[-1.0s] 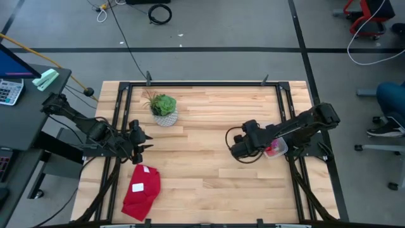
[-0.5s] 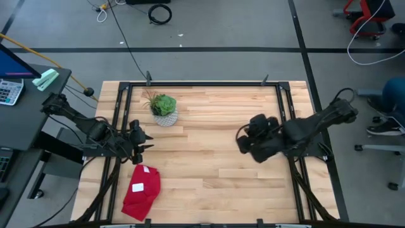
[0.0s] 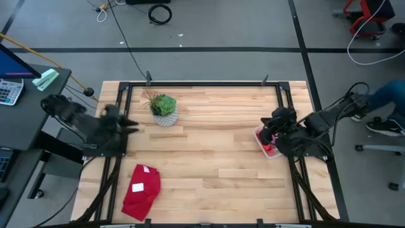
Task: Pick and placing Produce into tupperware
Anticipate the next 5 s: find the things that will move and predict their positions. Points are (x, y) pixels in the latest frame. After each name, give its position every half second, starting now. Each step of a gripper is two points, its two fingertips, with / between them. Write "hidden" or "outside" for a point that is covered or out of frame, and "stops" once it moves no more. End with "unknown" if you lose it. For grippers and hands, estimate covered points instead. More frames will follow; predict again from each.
robot's left gripper: (141, 126)/(141, 132) (135, 122)/(134, 127) (135, 124)/(133, 130) (137, 124)/(135, 131) (148, 146)/(145, 152) (146, 164)/(141, 169) stops
robot's right gripper: (260, 118)/(260, 118) (253, 130)/(253, 130) (251, 136)/(251, 136) (249, 128)/(249, 128) stops

